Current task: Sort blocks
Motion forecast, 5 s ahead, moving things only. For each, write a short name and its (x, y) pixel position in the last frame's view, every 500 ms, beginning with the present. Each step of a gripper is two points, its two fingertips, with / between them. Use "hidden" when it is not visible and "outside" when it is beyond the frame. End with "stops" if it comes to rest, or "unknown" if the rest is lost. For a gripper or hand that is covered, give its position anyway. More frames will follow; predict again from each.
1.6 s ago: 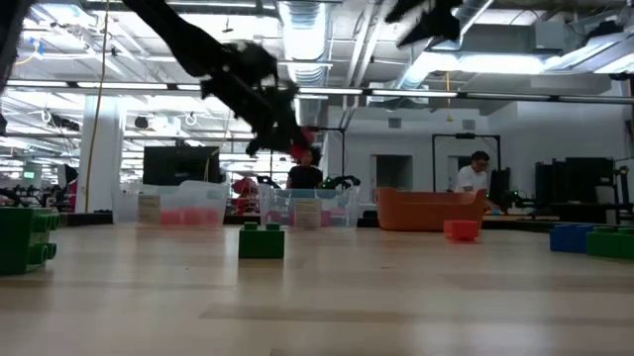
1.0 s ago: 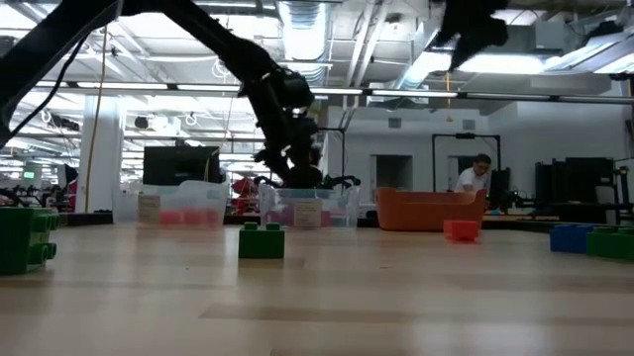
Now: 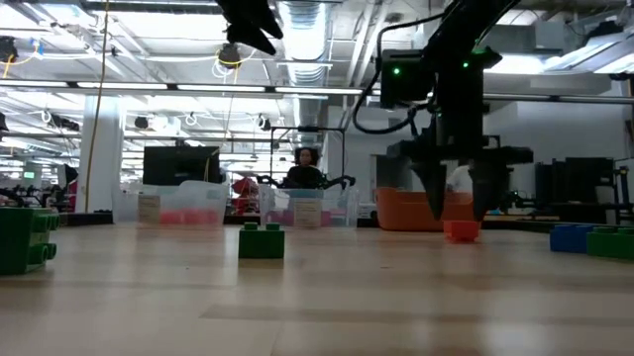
red block: (461, 230) (454, 228) (411, 164) (346, 42) (324, 8) hidden hidden (272, 9) (219, 103) (166, 198) (168, 208)
robot's left gripper: (274, 55)/(281, 41) (264, 63)/(267, 48) (255, 77)/(253, 55) (300, 24)/outside outside outside outside (291, 5)/outside (205, 158)/(211, 157) (179, 182)/(190, 183) (164, 102)/(170, 84)
robot's right gripper: (438, 219)/(477, 219) (437, 234)/(468, 232) (417, 199)/(426, 201) (336, 23)/(340, 36) (315, 2)/(320, 12) outside outside outside/(336, 0) (341, 12)/(354, 35) (344, 9)/(356, 34) (381, 52)/(389, 68)

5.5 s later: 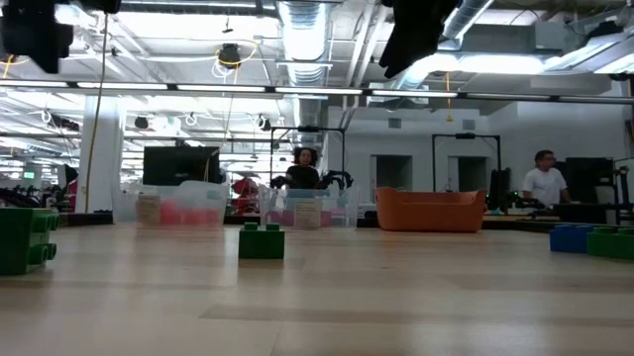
pink triangular block: hidden hidden hidden hidden hidden hidden hidden (123, 165) (219, 149) (273, 165) (282, 205)
robot's left gripper: (61, 73)/(60, 38) outside outside outside outside outside outside (69, 175)/(79, 170) (253, 129)/(263, 119) (277, 151)/(286, 147) (284, 182)/(296, 178)
robot's right gripper: (381, 67)/(387, 76) (380, 67)/(386, 76) (376, 64)/(381, 72) (373, 61)/(378, 70) (374, 61)/(379, 71) (374, 61)/(378, 70) (375, 62)/(378, 70) (373, 59)/(379, 70) (359, 45)/(370, 62) (331, 61)/(352, 81) (429, 104)/(450, 117)

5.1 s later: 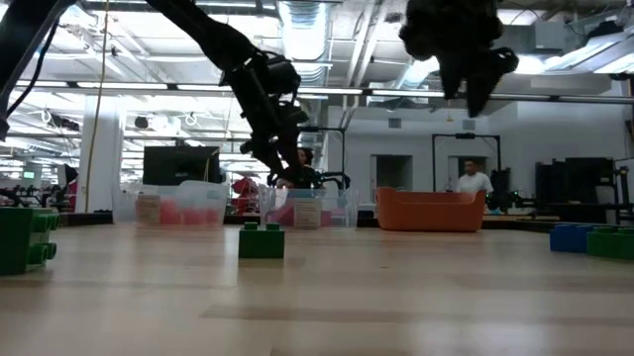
blue toy brick: (575, 238) (574, 238) (563, 238) (517, 234) (499, 232) (502, 233) (489, 222) (449, 193) (420, 174) (433, 194) (439, 202)
robot's left gripper: (284, 177)/(296, 172) (283, 113)/(294, 104) (273, 88)/(281, 79) (271, 89)/(279, 81) (268, 92)/(277, 82) (262, 95)/(272, 86) (262, 96)/(271, 86) (256, 99)/(264, 90) (253, 100)/(263, 91) (247, 97)/(244, 82) (235, 105)/(225, 78)
robot's right gripper: (448, 106)/(470, 119) (537, 196)/(576, 197) (520, 223)/(562, 230) (493, 182)/(512, 188) (513, 196)/(480, 195) (517, 224)/(480, 221) (510, 237)/(491, 234) (431, 179)/(426, 179) (425, 180)/(426, 179) (430, 160)/(434, 160) (411, 105)/(422, 110)

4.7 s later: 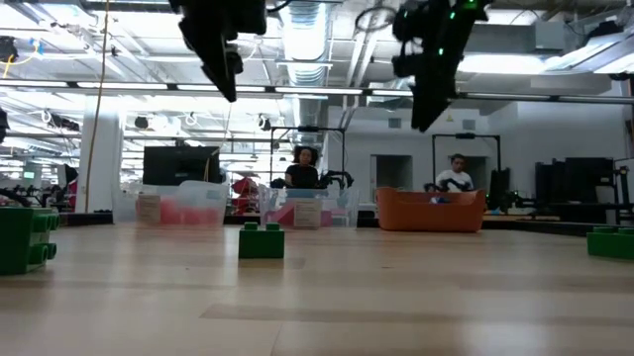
green toy brick: (262, 242) (262, 242) (262, 242) (262, 242) (268, 187) (280, 97) (287, 55) (292, 44) (327, 37) (408, 35) (489, 34)
robot's left gripper: (232, 101)/(224, 85) (256, 113)/(255, 86) (274, 176)/(273, 167) (282, 243)/(283, 244) (268, 242)/(265, 243) (302, 88)/(303, 84) (302, 45)/(303, 49) (303, 43)/(304, 45) (306, 38)/(307, 40) (305, 40)/(306, 43) (302, 29)/(307, 27)
robot's right gripper: (415, 131)/(422, 133) (411, 92)/(422, 98) (407, 80)/(418, 87) (408, 79)/(418, 86) (411, 79)/(420, 86) (395, 50)/(406, 73) (312, 16)/(323, 52) (306, 19)/(317, 53) (281, 20)/(291, 54) (281, 37)/(285, 48) (394, 35)/(398, 48)

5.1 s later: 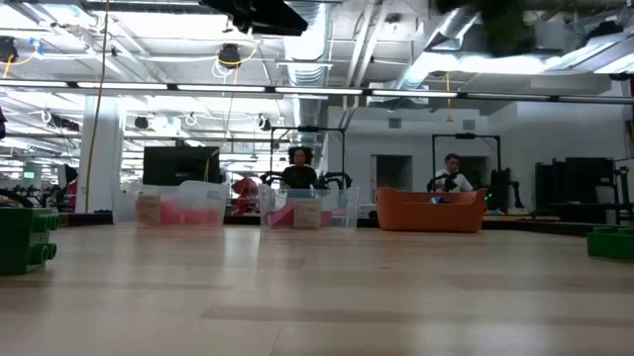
green toy brick: (614, 243) (614, 243) (614, 243) (614, 243) (614, 243) (614, 243) (613, 148) (612, 28) hidden hidden hidden
robot's left gripper: (302, 34)/(307, 30) (300, 51)/(300, 33) (270, 50)/(268, 36) (254, 56)/(250, 42) (243, 66)/(239, 53) (226, 79)/(220, 67) (228, 79)/(221, 68) (232, 92)/(223, 76) (152, 113)/(121, 91) (117, 73)/(48, 42) (112, 66)/(10, 42)
robot's right gripper: (461, 30)/(465, 44) outside outside outside (583, 202)/(587, 199) (623, 237)/(628, 234) (630, 254)/(630, 252) outside outside (565, 16)/(580, 43) (446, 40)/(450, 62)

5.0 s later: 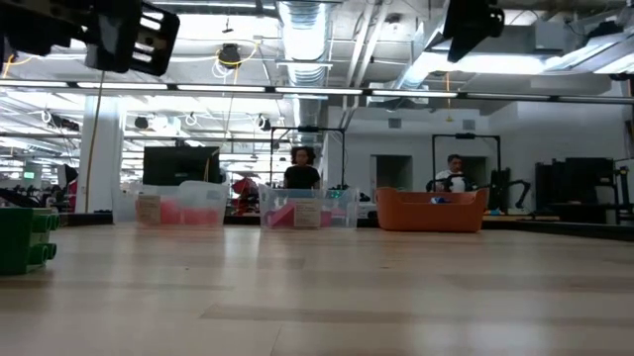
green toy brick: (23, 240) (23, 240) (15, 239) (154, 126) (292, 12) (321, 5) hidden hidden hidden (459, 41) hidden
robot's left gripper: (112, 66)/(10, 42) (110, 201)/outside (73, 269)/(4, 281) (233, 140)/(221, 143) (306, 15)/(307, 18) (341, 4)/(343, 10) outside outside outside (345, 12)/outside (315, 87)/(324, 60)
robot's right gripper: (446, 40)/(450, 62) (443, 46)/(447, 66) (445, 45)/(448, 66) (415, 21)/(417, 50) outside/(340, 23) outside/(335, 16) outside/(332, 11) outside outside/(330, 0) (424, 38)/(425, 50) outside

